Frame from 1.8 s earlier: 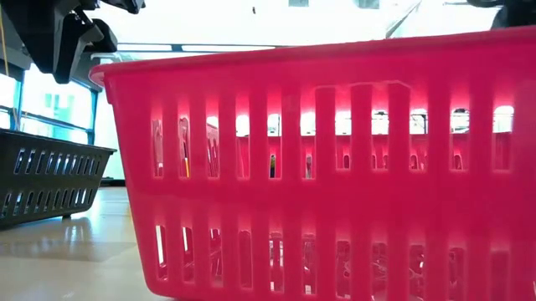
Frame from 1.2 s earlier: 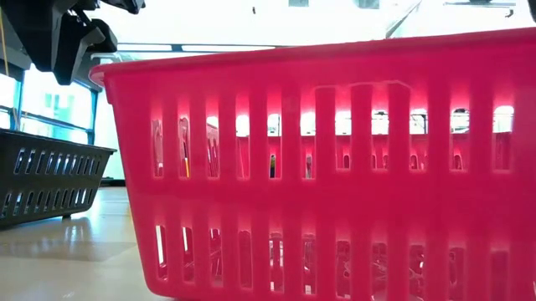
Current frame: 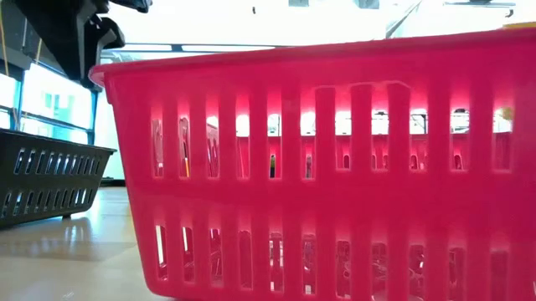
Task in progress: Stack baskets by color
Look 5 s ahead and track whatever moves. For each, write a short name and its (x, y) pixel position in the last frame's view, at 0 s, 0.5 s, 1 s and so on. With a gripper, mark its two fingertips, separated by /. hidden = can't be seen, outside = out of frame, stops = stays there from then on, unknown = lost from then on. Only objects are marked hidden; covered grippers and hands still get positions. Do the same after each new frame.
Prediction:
yellow plastic basket: (529, 74) (473, 79) (402, 97) (346, 94) (304, 91) (289, 97) (287, 99) (285, 100) (280, 99) (275, 95) (264, 92)
robot's left gripper: (92, 89)/(81, 83) (117, 95)/(115, 91) (162, 102)/(167, 99) (212, 90)/(219, 84) (225, 82)/(233, 76) (242, 67)/(251, 60) (244, 65)/(253, 60) (248, 87)/(258, 84) (251, 100)/(255, 99) (250, 104)/(250, 104) (231, 105)/(231, 105)
robot's right gripper: outside (531, 76)/(531, 76) (435, 95)/(435, 95) (377, 101)/(377, 101) (336, 98)/(336, 98) (334, 107)/(334, 107) (321, 107)/(321, 107) (317, 112)/(317, 112) (317, 113)/(317, 113) (313, 112)/(316, 112) (314, 82)/(320, 84)

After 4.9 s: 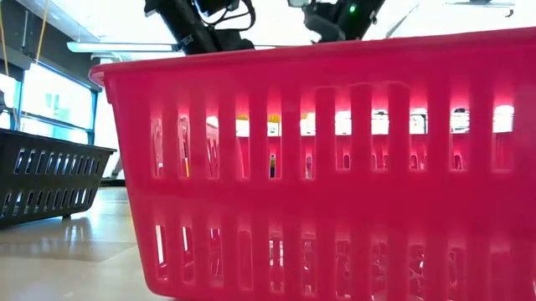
yellow plastic basket: (264, 92) hidden hidden (178, 104) (166, 133) (164, 153) (163, 164) (162, 170) stops
robot's left gripper: (236, 107)/(236, 107) (202, 99)/(202, 99) (177, 111)/(177, 111) (153, 120)/(153, 120) (135, 135)/(135, 135) (134, 153)/(134, 153) (133, 161)/(134, 161) (130, 153)/(139, 152) (134, 139)/(142, 139) (125, 140)/(133, 140) (132, 137)/(138, 138)
robot's right gripper: (311, 91)/(317, 92) (331, 63)/(337, 64) (351, 73)/(357, 72) (354, 76)/(359, 75) (359, 78)/(365, 77) (359, 78)/(365, 77) (359, 78)/(365, 77) (365, 81)/(371, 79) (365, 81)/(371, 79) (364, 80)/(370, 79) (367, 82)/(372, 84)

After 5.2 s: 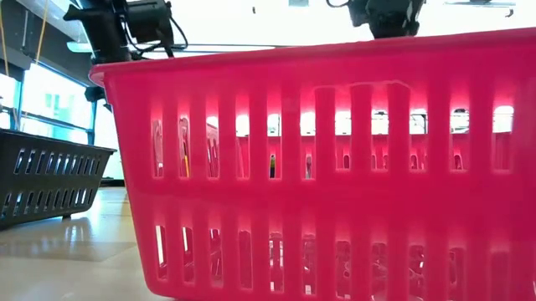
red plastic basket: (335, 171) (335, 171) (335, 171) (335, 171) (335, 171) (335, 171) (346, 168) (389, 147) (385, 110) (377, 73) (383, 69)
robot's left gripper: (140, 134)/(145, 135) (140, 130)/(143, 129) (122, 121)/(122, 118) (113, 118)/(112, 115) (115, 117)/(114, 113) stops
robot's right gripper: (374, 80)/(378, 84) (402, 85)/(400, 91) (399, 56)/(394, 70) outside/(418, 5) (497, 47)/(460, 76) (463, 116)/(431, 133) (457, 174)/(430, 178) (422, 179)/(421, 179) (396, 96)/(396, 96) (383, 58)/(383, 58) (387, 72)/(387, 72)

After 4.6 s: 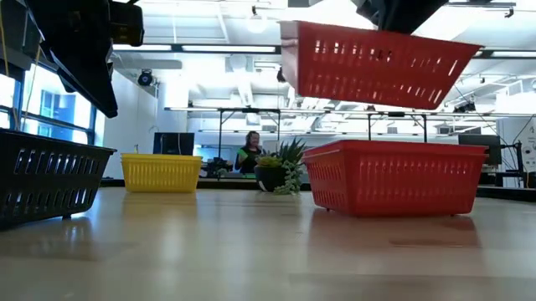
red plastic basket: (375, 65) (385, 70) (394, 75) (401, 81) (397, 90) (393, 99) (395, 126) (396, 146) (395, 159) (394, 169) (394, 169)
robot's left gripper: (116, 116)/(116, 112) (116, 116)/(116, 112) (116, 116)/(116, 112) (116, 116)/(116, 112) (116, 116)/(116, 112) (116, 116)/(116, 112) (116, 116)/(115, 112) (109, 117)/(107, 112) (95, 118)/(87, 109) (33, 110)/(3, 90) (4, 145)/outside
robot's right gripper: (382, 60)/(382, 60) (391, 73)/(391, 73) (398, 66)/(398, 66) (405, 73)/(405, 73) (387, 80)/(387, 80) (393, 106)/(393, 106) (398, 129)/(398, 129) (396, 133)/(391, 136) (398, 131)/(391, 137) (392, 125)/(385, 132) (391, 120)/(383, 128)

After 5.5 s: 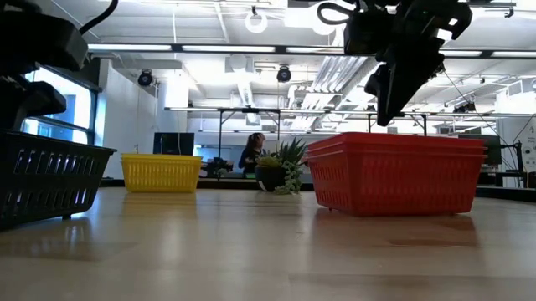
black plastic basket: (35, 177) (32, 177) (52, 129) (110, 64) (147, 64) (161, 100) (155, 102) (157, 115) (162, 121) (174, 117) (185, 120)
robot's left gripper: outside outside outside (91, 105)/(91, 105) (150, 116)/(150, 116) (132, 126)/(132, 126) (127, 115)/(127, 115) (136, 131)/(136, 131) (145, 120)/(145, 120) (163, 115)/(163, 115) (172, 112)/(172, 112)
robot's right gripper: (390, 120)/(383, 128) (389, 120)/(381, 127) (362, 105)/(356, 114) (333, 61)/(324, 72) outside outside outside/(248, 2) (235, 66)/(232, 70) (226, 91)/(224, 92) (230, 108)/(229, 109) (234, 117)/(234, 117)

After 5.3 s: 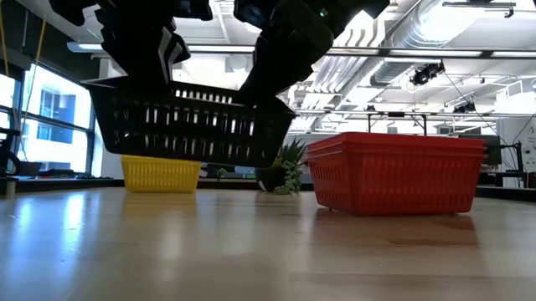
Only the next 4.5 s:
black plastic basket: (191, 122) (202, 135) (233, 156) (249, 126) (285, 101) (326, 77) (361, 96) (385, 126) (393, 142) (400, 153)
robot's left gripper: (171, 112)/(170, 111) (174, 111)/(166, 109) (170, 103)/(163, 100) (153, 105)/(144, 104) (161, 50)/(156, 44) (156, 40)/(151, 33) (157, 68)/(154, 62) (186, 80)/(182, 74) (204, 70)/(200, 59) (204, 70)/(199, 60)
robot's right gripper: (234, 117)/(234, 117) (247, 128)/(247, 128) (265, 139)/(265, 139) (287, 119)/(287, 119) (300, 69)/(300, 69) (353, 72)/(353, 72) (382, 94)/(382, 94) (400, 119)/(400, 119) (413, 128)/(413, 128) (428, 133)/(428, 133)

